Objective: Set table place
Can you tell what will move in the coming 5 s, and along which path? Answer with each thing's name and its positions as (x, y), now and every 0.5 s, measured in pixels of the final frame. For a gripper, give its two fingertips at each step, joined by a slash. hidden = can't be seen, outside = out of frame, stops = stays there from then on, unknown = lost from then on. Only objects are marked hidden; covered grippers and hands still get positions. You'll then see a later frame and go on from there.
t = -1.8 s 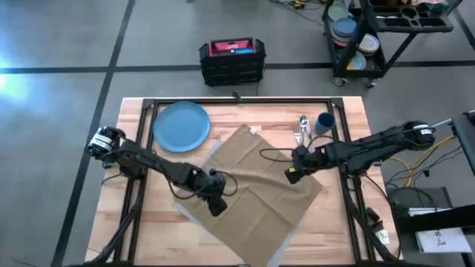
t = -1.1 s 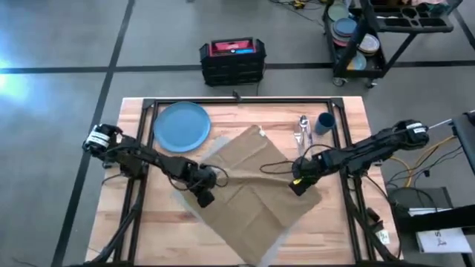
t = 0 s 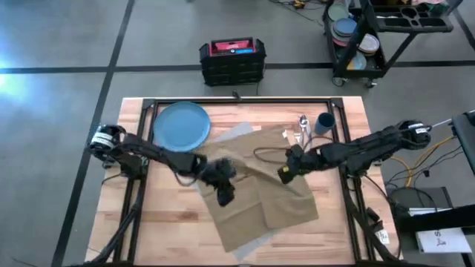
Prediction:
brown cloth napkin: (252, 186) (251, 190) (229, 193) (229, 193) (229, 193) (234, 195) (237, 197) (237, 196) (238, 196) (241, 196) (245, 196)
grey placemat: (240, 188) (237, 192) (215, 196) (215, 196) (215, 196) (218, 198) (221, 199) (224, 196) stops
left gripper: (222, 185)/(225, 182) (223, 212)/(225, 211) (203, 211)/(206, 209) (217, 173)/(220, 171) (235, 151)/(237, 149) (257, 151)/(259, 149) (260, 157)/(262, 156) (235, 187)/(237, 185) (225, 195)/(227, 194) (223, 199)/(225, 198) (222, 203)/(224, 202)
right gripper: (292, 173)/(290, 171) (286, 153)/(285, 151) (276, 156)/(275, 154) (279, 160)/(277, 158) (288, 162)/(287, 158) (299, 160)/(296, 155) (299, 161)/(296, 155) (288, 162)/(286, 159) (280, 159)/(279, 157) (284, 158)/(282, 155) (289, 156)/(288, 154)

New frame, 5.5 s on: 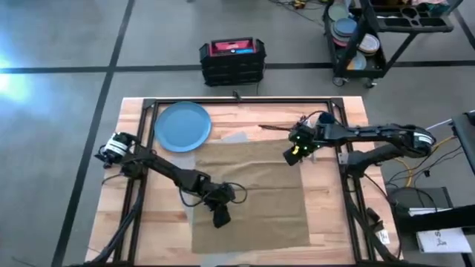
brown cloth napkin: (249, 196) (249, 196) (249, 196) (249, 196) (249, 196) (250, 196) (252, 201) (254, 205) (253, 201) stops
left gripper: (221, 208)/(223, 206) (216, 177)/(219, 175) (204, 144)/(208, 141) (199, 141)/(204, 137) (202, 141)/(206, 138) (207, 155)/(210, 153) (212, 179)/(214, 177) (208, 174)/(212, 170) (202, 157)/(209, 150) (201, 154)/(209, 147) (201, 152)/(209, 144)
right gripper: (295, 155)/(293, 153) (299, 150)/(297, 147) (297, 150)/(294, 147) (292, 153)/(290, 150) (292, 158)/(290, 155) (294, 167)/(292, 165) (300, 184)/(298, 182) (304, 190)/(302, 188) (304, 185)/(302, 181) stops

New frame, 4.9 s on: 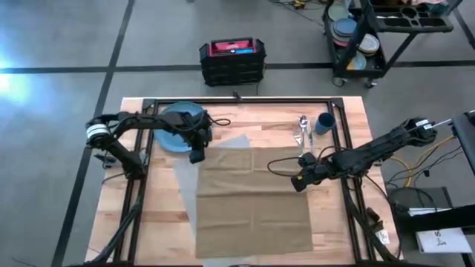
brown cloth napkin: (253, 201) (253, 201) (253, 201) (253, 201) (253, 201) (253, 201) (253, 201) (253, 200) (252, 199) (251, 196) (248, 191)
left gripper: (201, 152)/(209, 144) (203, 151)/(207, 146) (204, 150)/(206, 147) (204, 150)/(206, 148) (204, 150)/(206, 148) (204, 150)/(206, 148) (204, 150)/(206, 148) (205, 148)/(208, 145) (207, 145)/(209, 142) (206, 141)/(208, 139) (199, 137)/(201, 135)
right gripper: (305, 183)/(302, 177) (304, 178)/(300, 171) (304, 159)/(298, 151) (303, 154)/(295, 144) (301, 152)/(292, 142) (302, 151)/(293, 142) (303, 150)/(298, 146) (302, 150)/(299, 148) (301, 149)/(298, 146) (300, 145)/(298, 143) (299, 141)/(298, 139)

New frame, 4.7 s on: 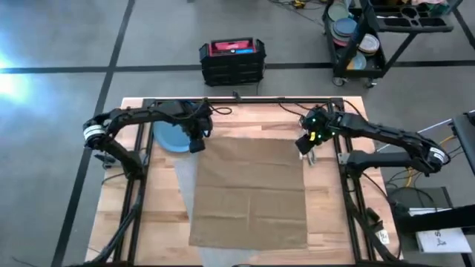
brown cloth napkin: (249, 193) (247, 189) (246, 193) (246, 201) (246, 209) (246, 213) stops
left gripper: (203, 139)/(205, 136) (197, 136)/(199, 133) (188, 151)/(189, 148) (189, 166)/(191, 164) (190, 180)/(191, 178) (190, 191)/(192, 189) (191, 200)/(193, 198) (192, 202)/(193, 200) (190, 207)/(191, 204) (187, 212)/(190, 207) (183, 217)/(189, 209)
right gripper: (300, 142)/(298, 140) (299, 140)/(298, 138) (299, 155)/(298, 153) (300, 172)/(299, 170) (302, 186)/(301, 184) (301, 200)/(299, 198) (297, 207)/(296, 205) (296, 210)/(295, 207) (297, 212)/(296, 210) (300, 221)/(297, 217) (303, 232)/(299, 225)

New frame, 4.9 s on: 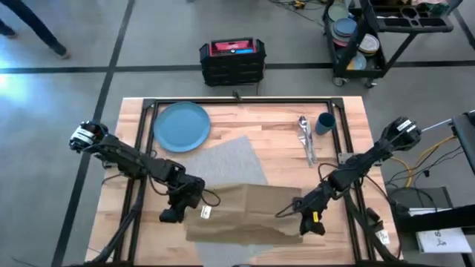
brown cloth napkin: (245, 214) (245, 215) (244, 215) (244, 215) (246, 210) (249, 205) (252, 190) (252, 190) (260, 190) (267, 190) (269, 190)
left gripper: (183, 217)/(189, 209) (183, 220)/(191, 208) (210, 189)/(219, 178) (221, 192)/(224, 188) (224, 188)/(226, 186) (226, 185)/(229, 183) (227, 179)/(229, 178) (229, 174)/(231, 173) (225, 177)/(228, 174) (221, 179)/(225, 175) (214, 186)/(223, 176)
right gripper: (302, 231)/(299, 225) (306, 234)/(298, 222) (298, 209)/(292, 195) (298, 207)/(295, 199) (293, 197)/(291, 191) (288, 186)/(286, 183) (281, 154)/(279, 151) (277, 156)/(275, 153) (290, 172)/(289, 168) (304, 187)/(302, 184) (304, 195)/(301, 185)

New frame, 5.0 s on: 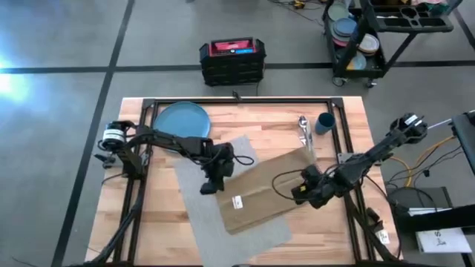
left gripper: (214, 186)/(223, 176) (216, 210)/(225, 188) (215, 232)/(224, 209) (225, 234)/(231, 212) (223, 234)/(229, 213) (221, 234)/(228, 212) (223, 232)/(229, 211) (224, 229)/(228, 209) (223, 227)/(228, 207) (226, 230)/(230, 210) (228, 233)/(232, 214)

